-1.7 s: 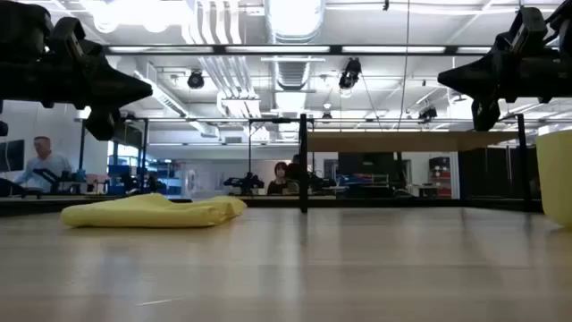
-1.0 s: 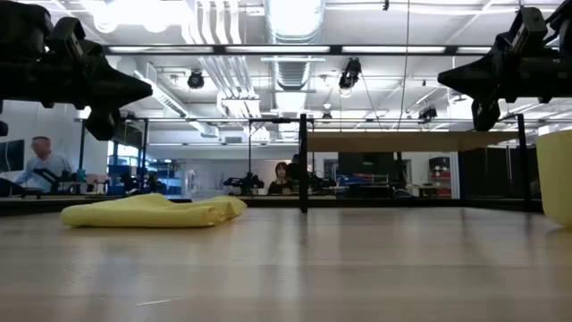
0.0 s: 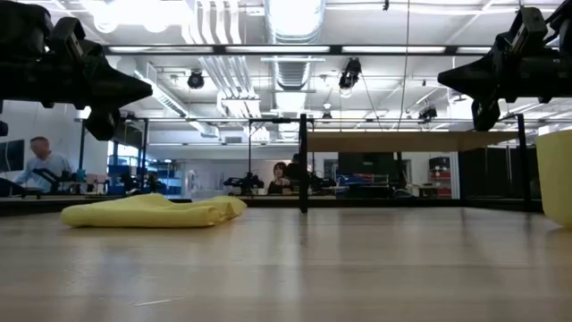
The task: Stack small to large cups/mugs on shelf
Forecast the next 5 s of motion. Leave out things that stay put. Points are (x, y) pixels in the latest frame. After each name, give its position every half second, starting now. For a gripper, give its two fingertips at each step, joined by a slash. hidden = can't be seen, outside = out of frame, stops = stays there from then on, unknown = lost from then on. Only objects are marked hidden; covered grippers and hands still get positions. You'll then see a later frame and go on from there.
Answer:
robot's left gripper: (149, 98)/(149, 96) (149, 98)/(149, 96) (149, 98)/(149, 96) (150, 92)/(150, 90) (146, 2)/outside outside outside outside outside outside outside
robot's right gripper: (436, 82)/(436, 82) (436, 82)/(436, 82) (436, 79)/(436, 79) (452, 20)/(452, 20) outside outside outside (403, 14)/(403, 14) (398, 52)/(398, 52) outside outside

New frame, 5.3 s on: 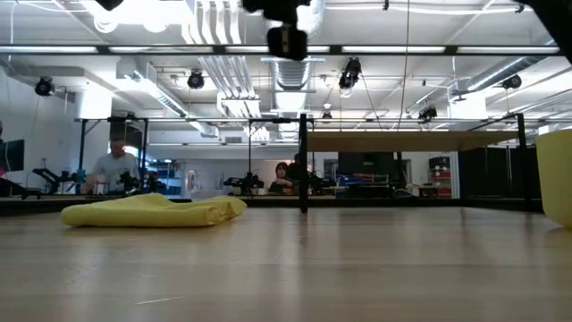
robot's left gripper: outside outside outside (129, 4)/(128, 2) (146, 4)/(146, 3) (153, 7)/(153, 6) (112, 28)/(112, 27) (30, 23)/(29, 20) outside outside outside
robot's right gripper: (241, 8)/(241, 8) (169, 19)/(172, 36) outside/(135, 2) outside outside outside outside outside outside outside outside

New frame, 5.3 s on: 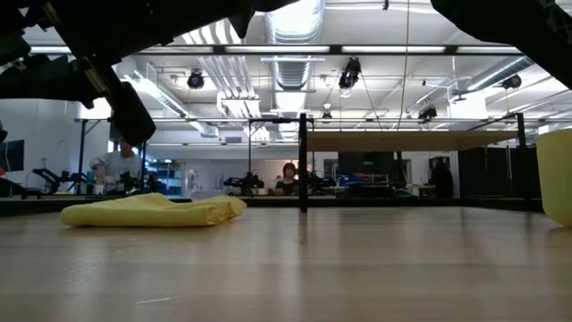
robot's left gripper: outside outside outside outside outside outside outside outside (180, 51)/(180, 51) (159, 112)/(159, 112) (189, 126)/(189, 126)

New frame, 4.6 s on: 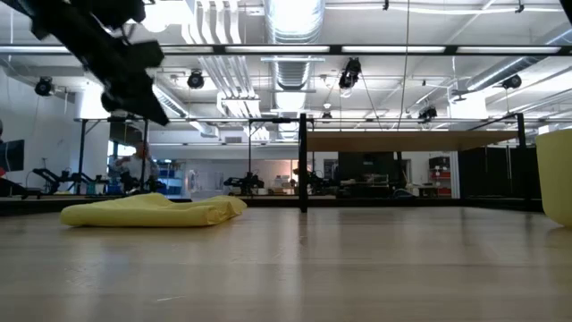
clear glass mug: (206, 187) (206, 187) (206, 187) (206, 187) (206, 187) (206, 187) (207, 187) (208, 186) (208, 186) (210, 172) (211, 157)
robot's left gripper: (165, 119)/(165, 119) (186, 133)/(186, 133) (193, 149)/(193, 149) (194, 161)/(194, 161) (191, 157)/(191, 157) (195, 151)/(195, 151) (189, 158)/(190, 158) (184, 163)/(190, 161) (196, 176)/(202, 174) (198, 185)/(199, 185) (187, 176)/(187, 176)

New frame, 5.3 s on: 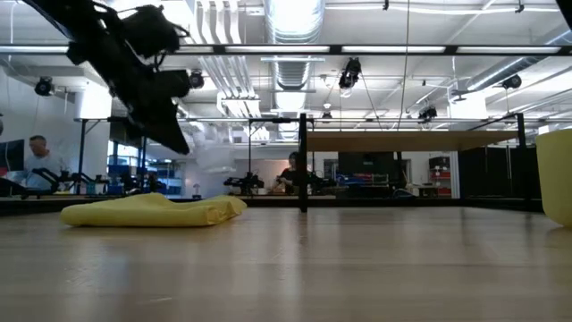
clear glass mug: (212, 148) (202, 135) (202, 127) (206, 116) (214, 105) (223, 97) (234, 90) (273, 54) (315, 63) (324, 88) (325, 103)
robot's left gripper: (186, 148)/(186, 148) (171, 136)/(171, 136) (171, 132)/(171, 132) (180, 116)/(180, 115) (183, 107)/(183, 107) (186, 100)/(186, 99) (198, 90)/(198, 89) (194, 99)/(193, 95) (199, 93)/(199, 88) stops
robot's right gripper: outside (223, 30)/(226, 34) (202, 45)/(205, 51) (205, 80)/(209, 81) (203, 84)/(206, 86) (207, 87)/(207, 87) (220, 78)/(220, 78) (262, 45)/(262, 45) (309, 53)/(309, 53) (312, 83)/(312, 83) (310, 101)/(310, 101)

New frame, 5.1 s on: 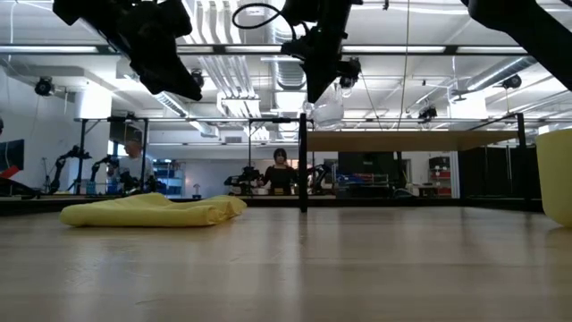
robot's left gripper: (198, 95)/(198, 90) (199, 94)/(199, 89) (198, 95)/(198, 90) (199, 95)/(198, 90) (197, 91)/(197, 84) (195, 78)/(194, 68) stops
robot's right gripper: (311, 103)/(311, 103) (311, 105)/(311, 105) (310, 112)/(310, 112) (307, 112)/(313, 113) (318, 64)/(324, 66) outside (464, 31)/(473, 34) (552, 71)/(568, 71) outside outside (570, 125)/outside

